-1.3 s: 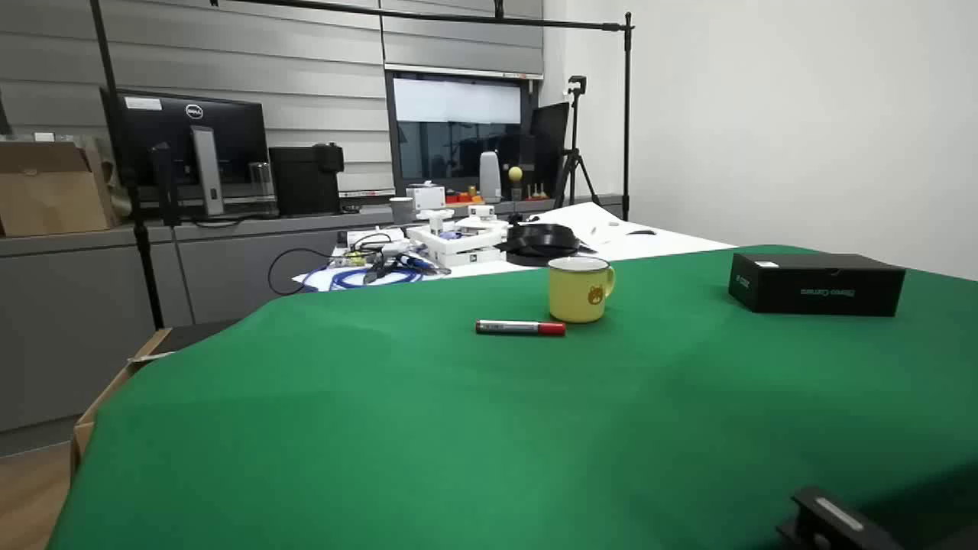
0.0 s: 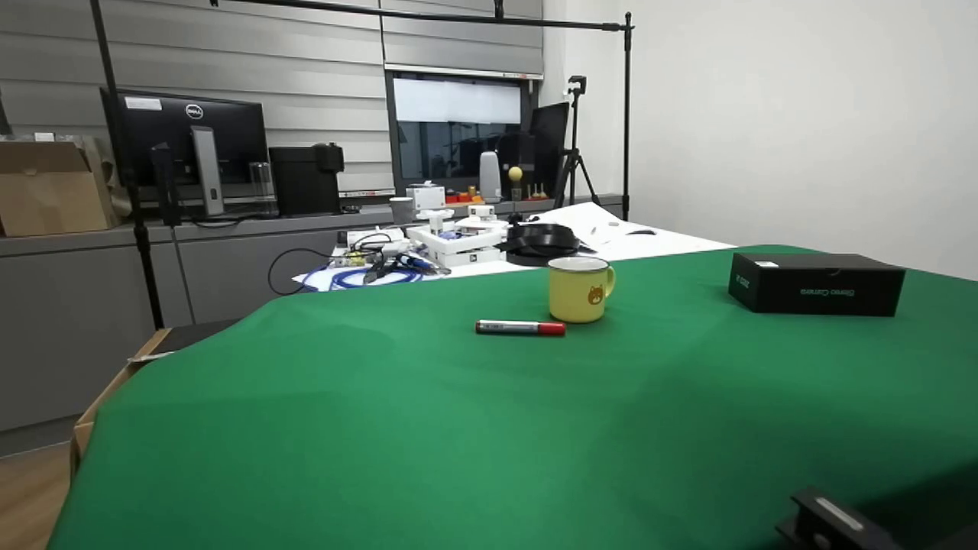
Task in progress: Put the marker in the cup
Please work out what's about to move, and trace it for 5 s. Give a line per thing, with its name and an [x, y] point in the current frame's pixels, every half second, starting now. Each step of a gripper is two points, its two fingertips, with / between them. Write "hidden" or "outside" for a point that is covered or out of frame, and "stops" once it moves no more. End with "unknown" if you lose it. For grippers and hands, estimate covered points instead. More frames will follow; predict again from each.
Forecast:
gripper: outside [677, 13]/[607, 16] [576, 79]/[533, 84] [498, 97]/[467, 102] [500, 96]/[469, 101] [484, 145]/[471, 145] [492, 226]/[481, 218] [506, 269]/[495, 260] [501, 311]/[491, 297] [498, 329]/[487, 313] [500, 328]/[493, 310]

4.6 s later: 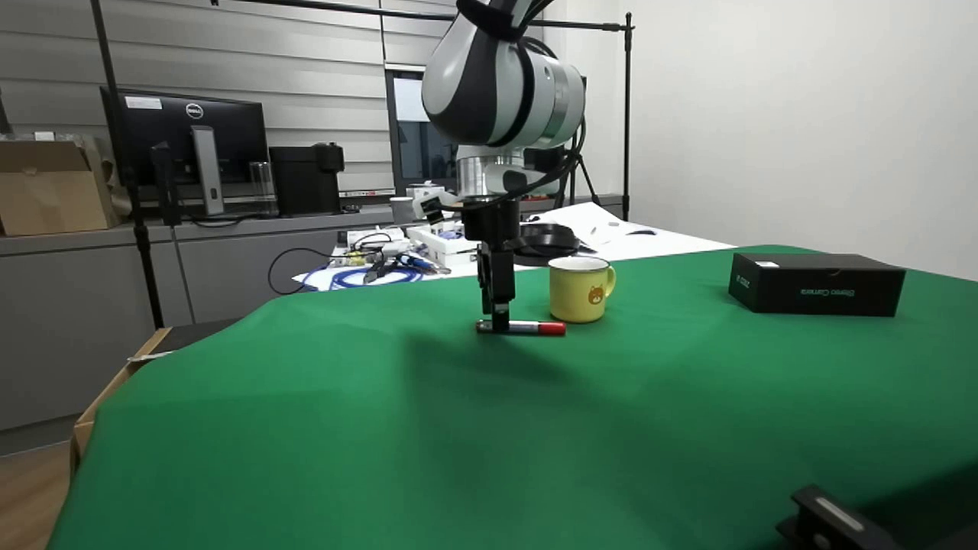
red-capped marker: [520, 328] [520, 328] [519, 327] [512, 307] [490, 254] [508, 243] [526, 232] [541, 227] [551, 236] [555, 241] [550, 244]
gripper: [499, 329]/[489, 314] [500, 329]/[494, 312] [501, 333]/[499, 325] [497, 318]/[496, 314] [462, 248]/[462, 245] [457, 194]/[457, 193] [492, 209]/[492, 209] [530, 223]/[529, 223] [540, 235]/[540, 234] [537, 233]/[536, 231] [532, 235]/[533, 233]

